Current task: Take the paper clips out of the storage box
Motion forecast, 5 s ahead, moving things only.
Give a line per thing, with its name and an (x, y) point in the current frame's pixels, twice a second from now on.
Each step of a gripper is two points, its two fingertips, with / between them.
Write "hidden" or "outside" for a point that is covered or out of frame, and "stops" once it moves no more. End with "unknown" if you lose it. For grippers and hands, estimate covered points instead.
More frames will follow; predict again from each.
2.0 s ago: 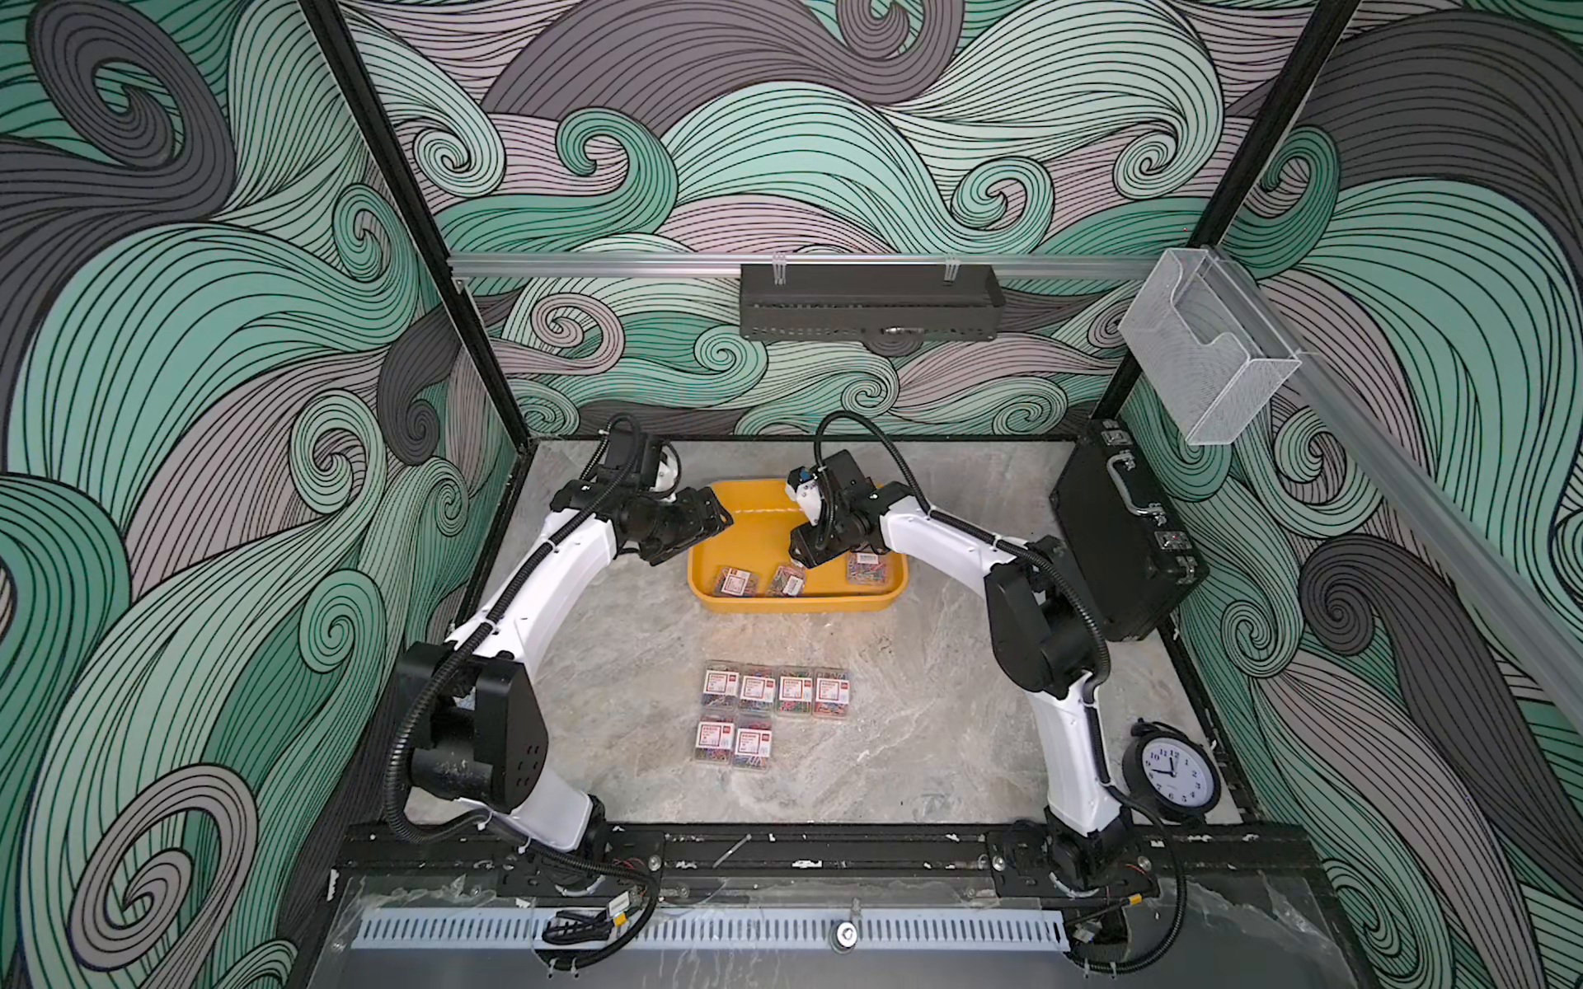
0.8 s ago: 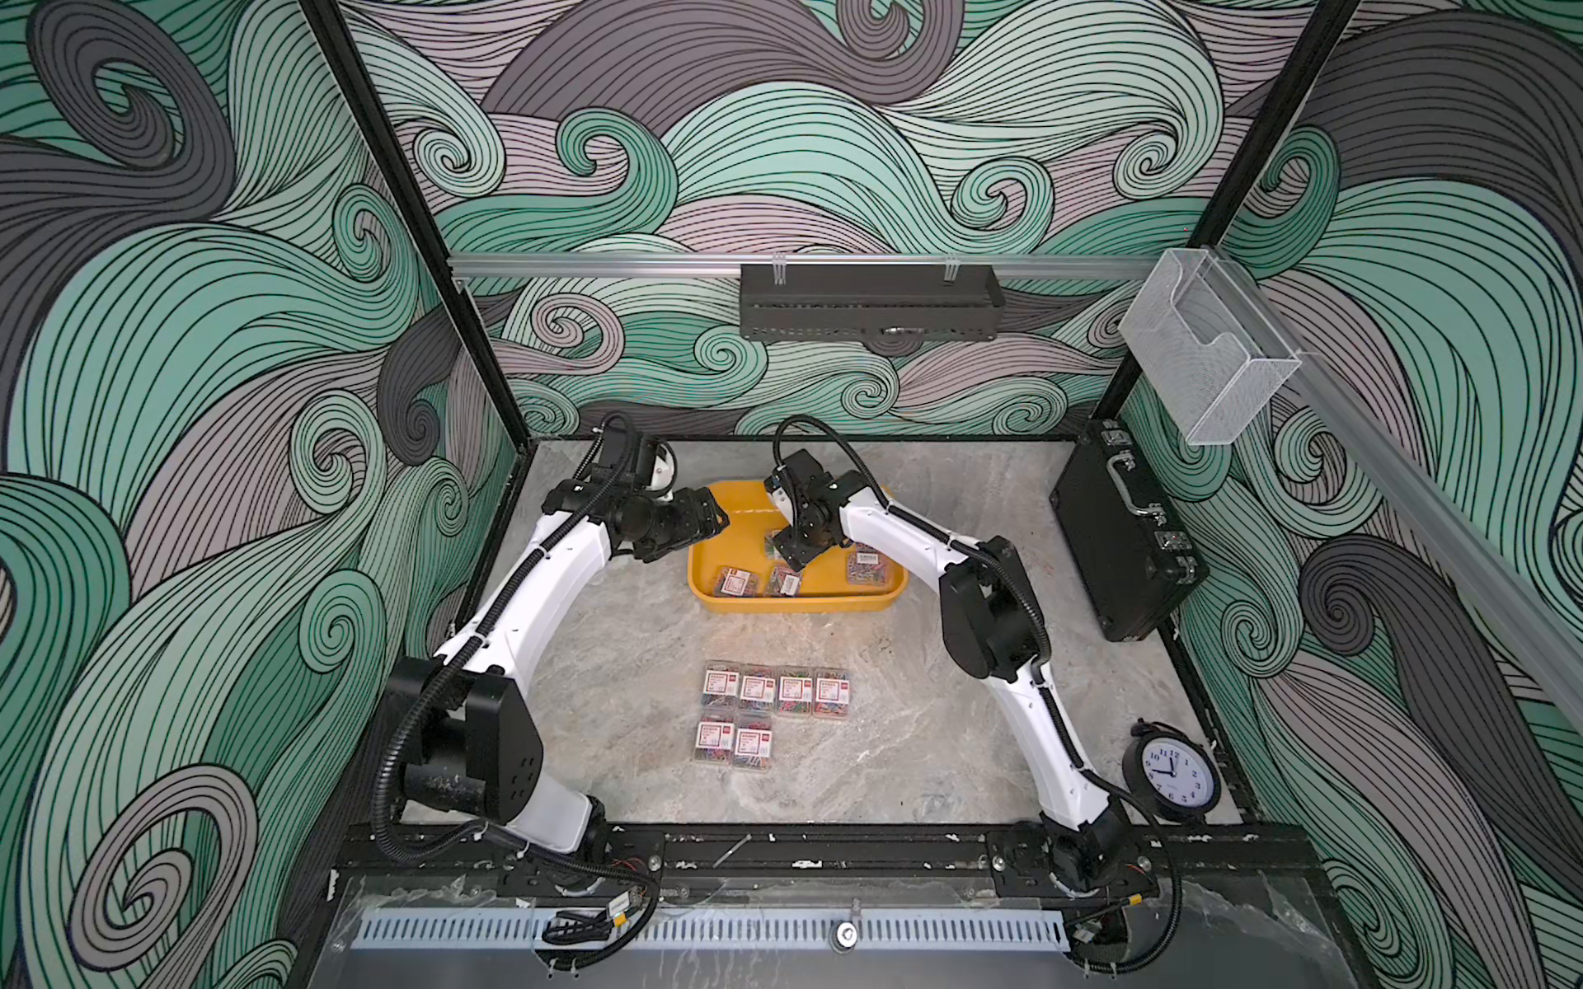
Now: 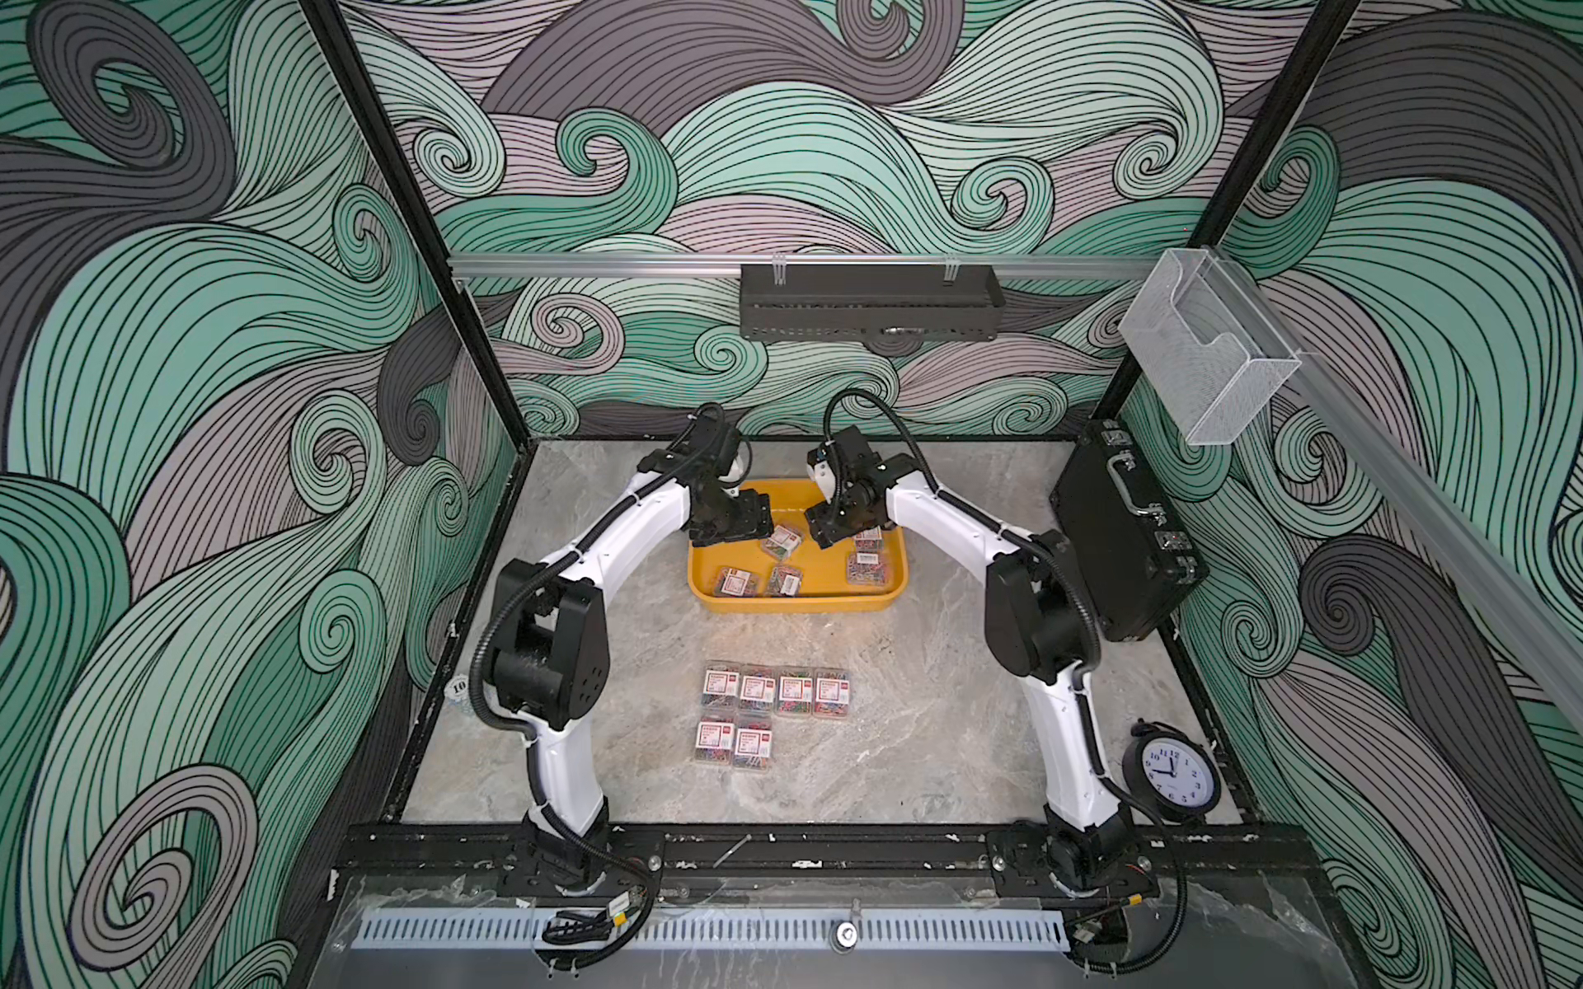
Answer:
robot's left gripper: (728, 537)/(772, 530) (757, 524)/(794, 531) (769, 529)/(803, 540) (771, 540)/(801, 552) (773, 541)/(797, 551) (769, 530)/(794, 539) (757, 500)/(786, 507) (731, 536)/(763, 541) (720, 595)/(754, 599) (739, 689)/(777, 692) (774, 741)/(812, 742)
robot's right gripper: (814, 533)/(849, 518) (871, 550)/(914, 538) (882, 587)/(926, 579) (883, 584)/(928, 576) (883, 584)/(928, 576) (885, 584)/(929, 576) (886, 585)/(930, 577) (881, 584)/(925, 577) (875, 583)/(918, 577) (866, 570)/(909, 563) (865, 570)/(907, 563)

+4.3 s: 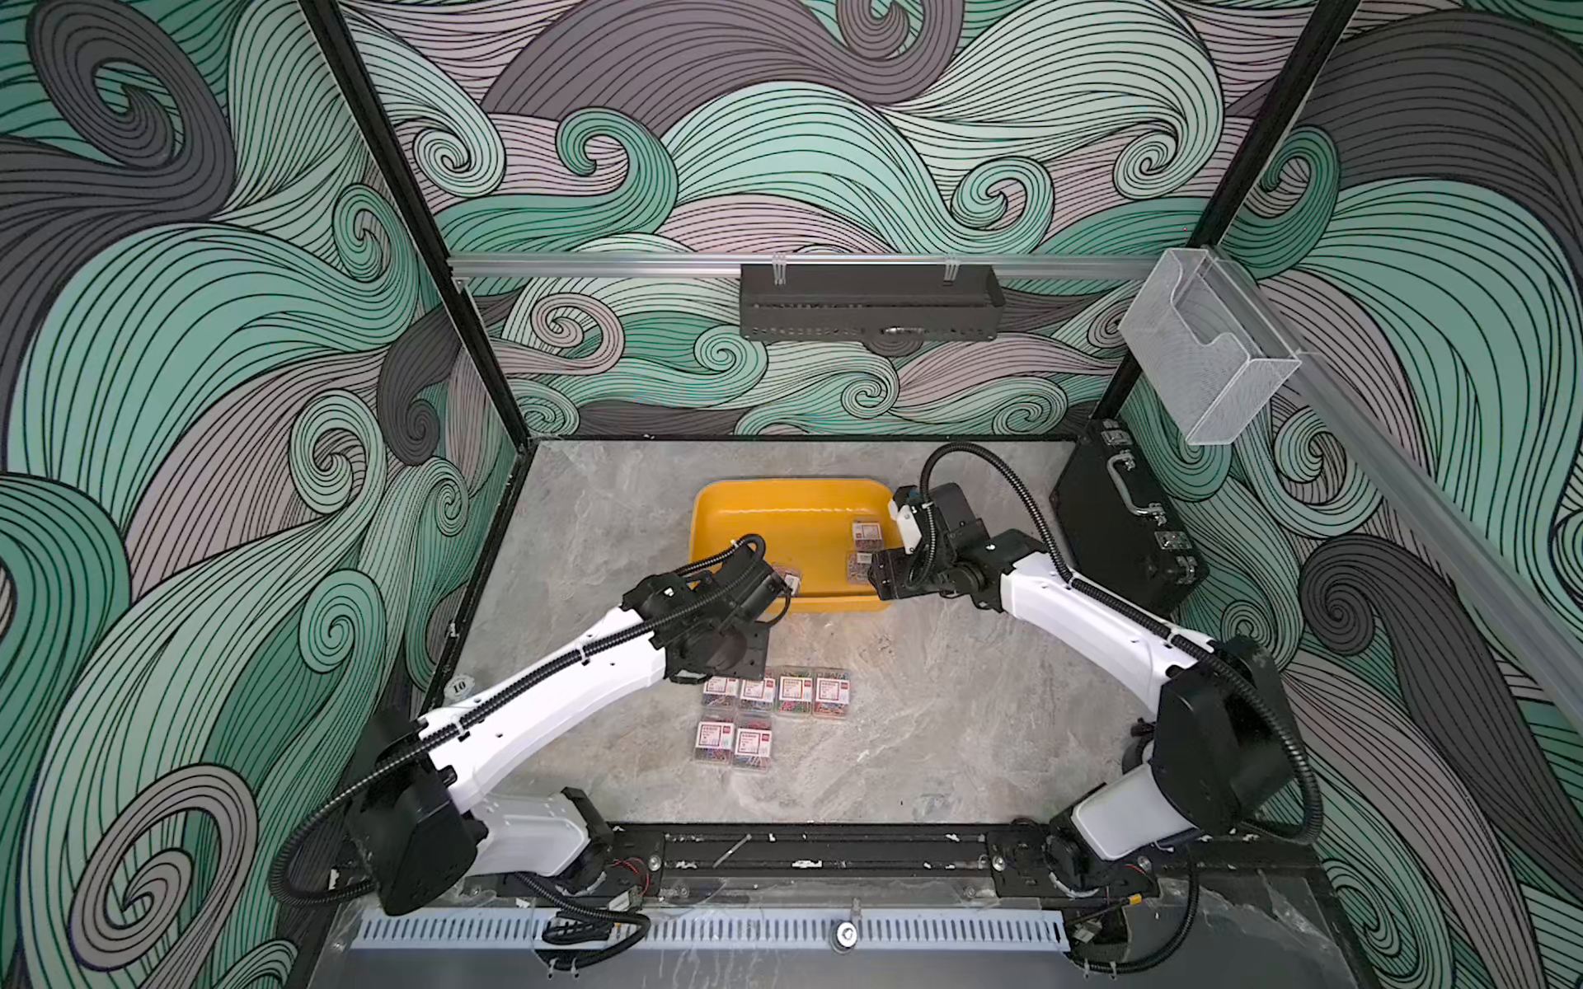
robot's left gripper: (723, 654)/(760, 658) (766, 727)/(805, 729) (780, 751)/(819, 752) (781, 757)/(819, 758) (782, 755)/(816, 757) (780, 747)/(814, 748) (774, 739)/(811, 741) (766, 720)/(810, 724) (713, 707)/(760, 703) (676, 730)/(723, 715) (690, 739)/(736, 726)

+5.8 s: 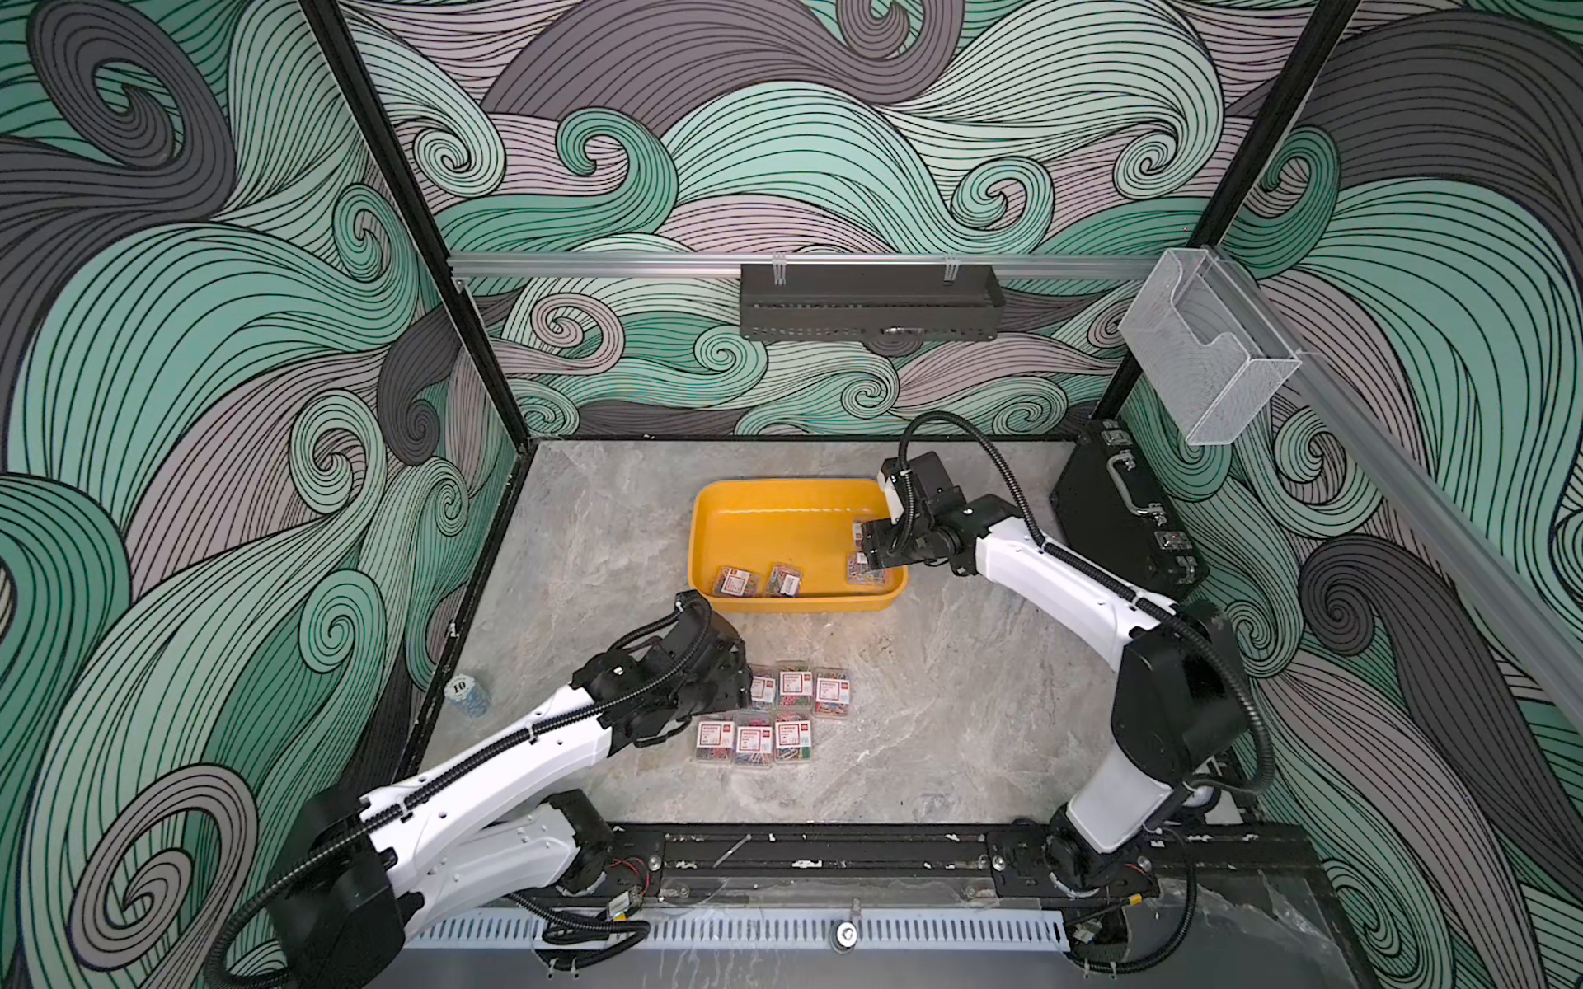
clear paper clip box: (866, 532) hidden hidden hidden (850, 537) (841, 544) (843, 551) hidden (824, 546) hidden hidden
robot's left gripper: (703, 684)/(749, 676) (725, 639)/(770, 637) (722, 644)/(768, 641) stops
robot's right gripper: (864, 547)/(907, 540) (833, 536)/(873, 529) (833, 537)/(880, 531) (834, 530)/(882, 525) (822, 527)/(856, 521) (793, 537)/(829, 526) (814, 546)/(864, 532) (819, 554)/(863, 546) (779, 528)/(819, 516) (783, 542)/(825, 524) (772, 544)/(811, 527)

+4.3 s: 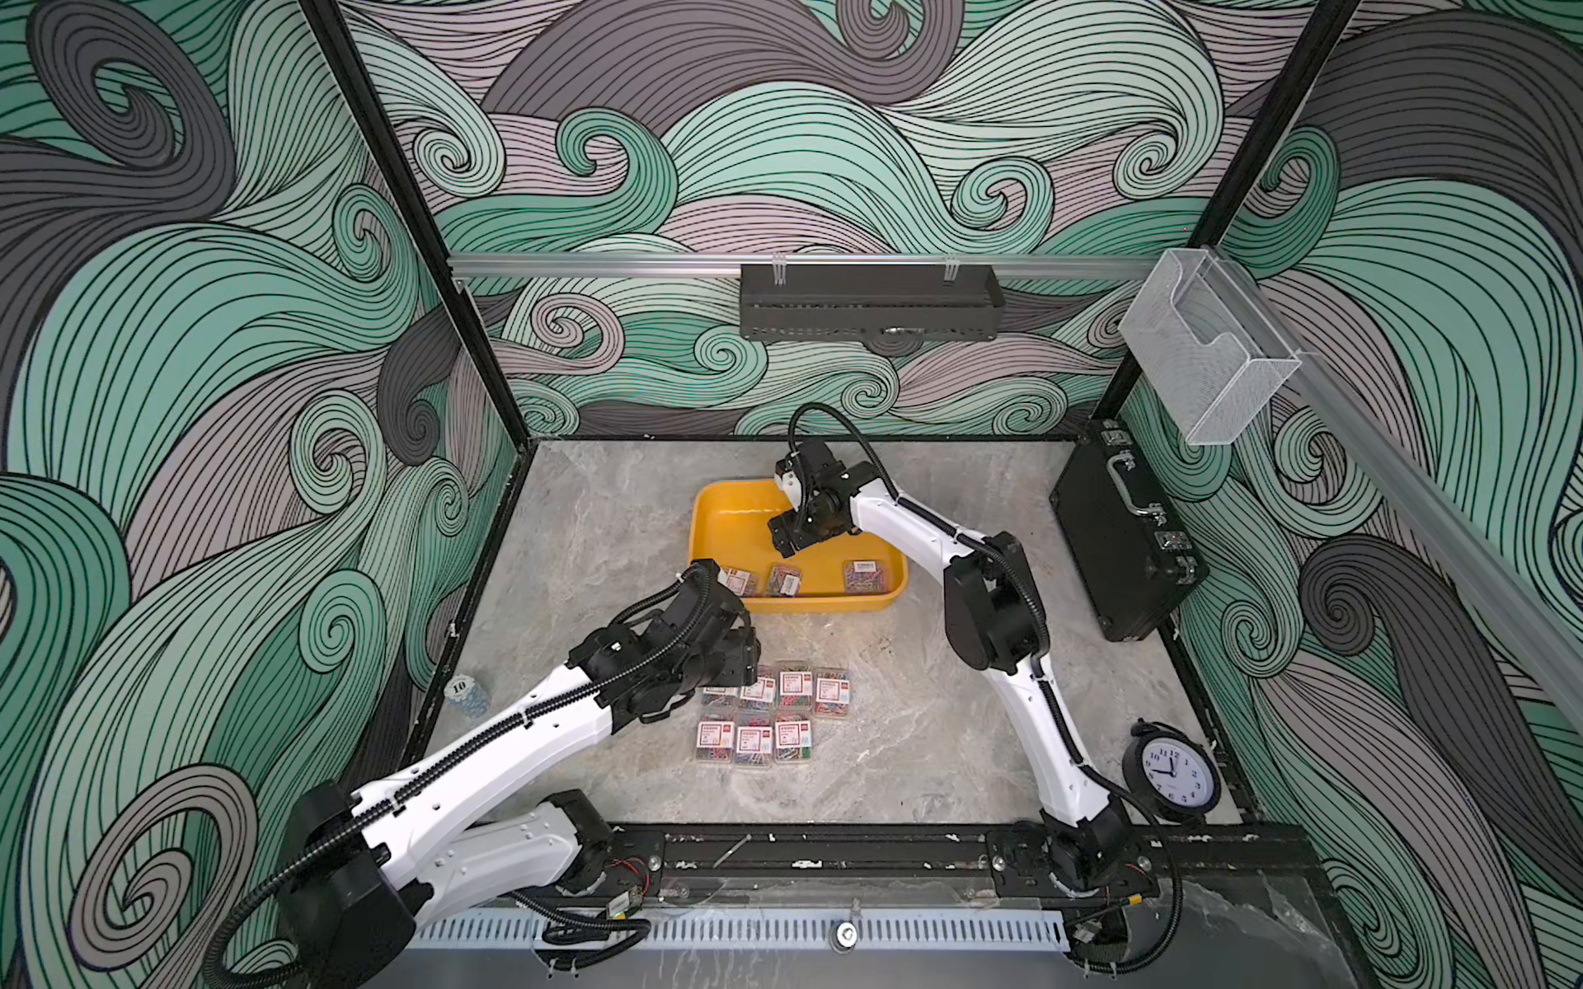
robot's left gripper: (711, 650)/(757, 649) (710, 649)/(757, 648) (708, 647)/(755, 646) (704, 605)/(754, 602) (722, 523)/(766, 529) (742, 513)/(779, 526) (762, 503)/(795, 519) (763, 517)/(793, 532) (768, 527)/(791, 536) (761, 517)/(784, 524) (737, 527)/(765, 530)
robot's right gripper: (778, 544)/(820, 525) (776, 539)/(818, 521) (766, 541)/(802, 524) (764, 547)/(802, 528) (821, 538)/(868, 525) (889, 576)/(943, 569) (920, 589)/(978, 585) (929, 591)/(988, 587) (932, 591)/(991, 588) (930, 591)/(989, 588) (910, 586)/(963, 583)

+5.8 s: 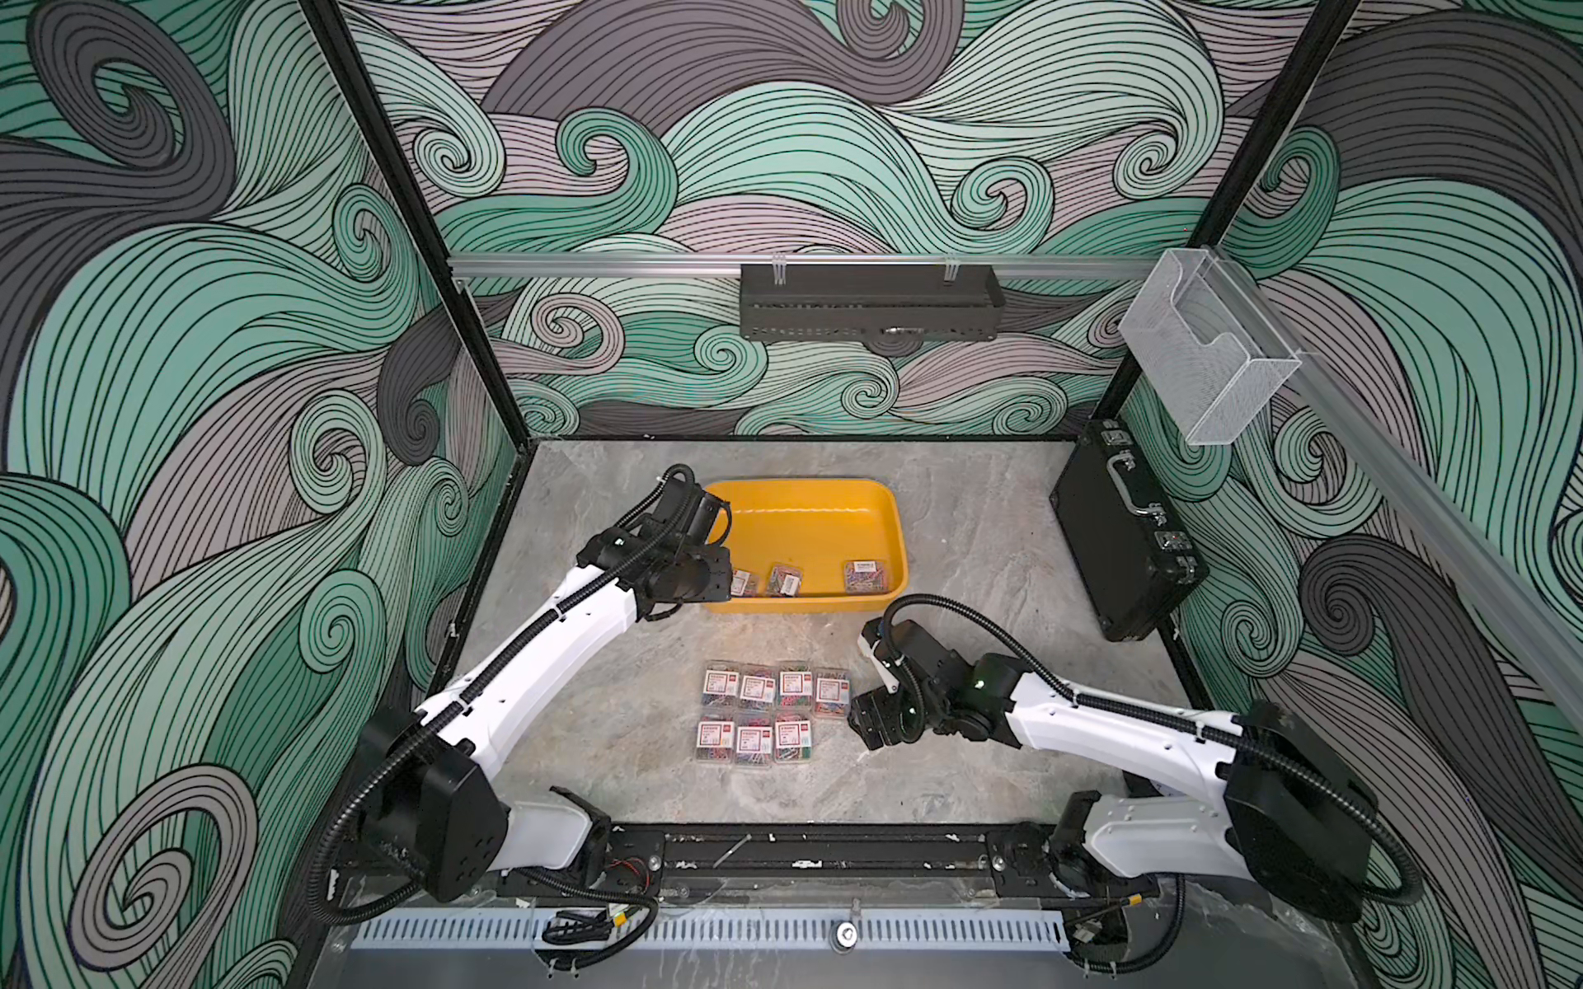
robot's left gripper: (697, 580)/(728, 578) (702, 582)/(733, 580) (704, 583)/(736, 582) (716, 591)/(747, 592) (771, 653)/(803, 655) (814, 727)/(847, 728) (828, 743)/(860, 744) (822, 747)/(855, 746) (817, 748)/(851, 747) (813, 749)/(854, 747) (818, 736)/(859, 736)
robot's right gripper: (850, 723)/(895, 703) (844, 731)/(890, 711) (843, 722)/(888, 703) (841, 717)/(886, 699) (887, 662)/(937, 655) (900, 612)/(949, 608) stops

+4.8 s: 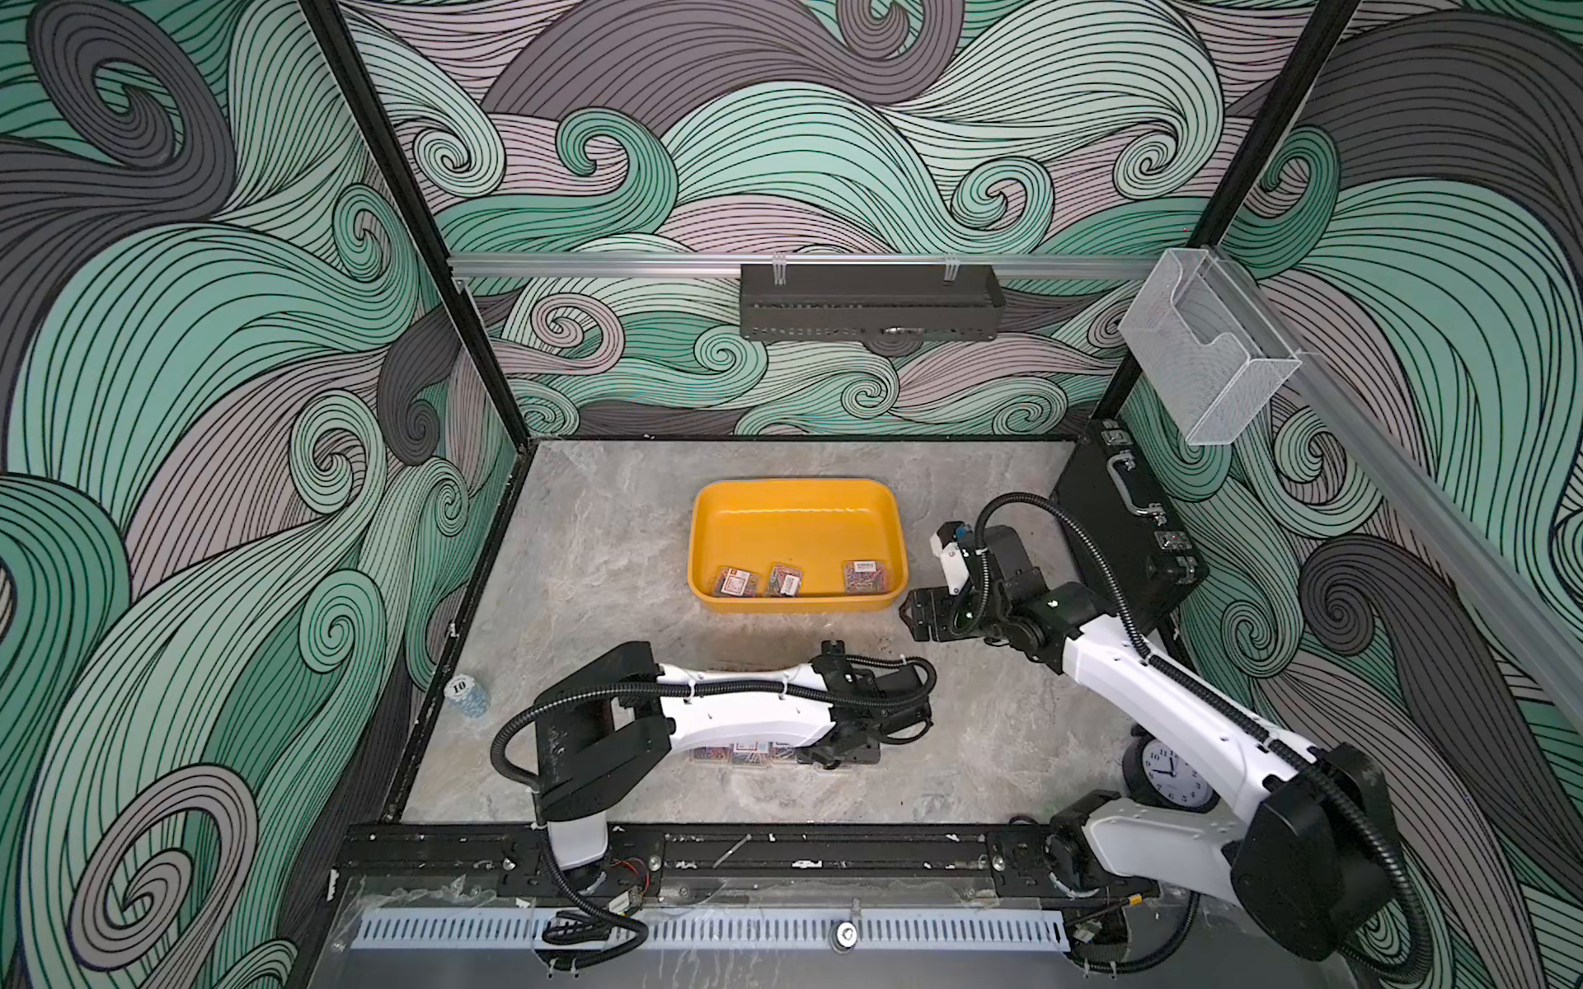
clear paper clip box: (735, 584) (735, 584) (735, 584) (735, 584) (735, 584) (735, 584) (735, 584) (749, 589) (787, 598) (812, 596) (819, 588)
clear paper clip box: (784, 581) (784, 581) (784, 581) hidden (784, 581) (784, 581) (784, 581) (794, 578) (813, 568) (818, 555) (816, 546)
clear paper clip box: (863, 576) (863, 576) (863, 576) hidden (863, 576) (863, 576) hidden hidden hidden (819, 499) (806, 492)
robot's left gripper: (814, 742)/(855, 741) (812, 741)/(852, 742) (810, 739)/(849, 742) (800, 685)/(840, 688) (711, 566)/(751, 560) (677, 506)/(711, 499) (710, 472)/(739, 468) (726, 477)/(753, 472) (721, 526)/(748, 520) (717, 551)/(745, 545) (713, 542)/(742, 535)
robot's right gripper: (901, 613)/(951, 608) (901, 613)/(951, 608) (902, 613)/(951, 608) (899, 602)/(949, 596) (874, 583)/(909, 579) (838, 615)/(872, 609) (824, 619)/(862, 616) (818, 606)/(859, 607) (820, 552)/(860, 555) (812, 519)/(849, 521) (819, 513)/(858, 506)

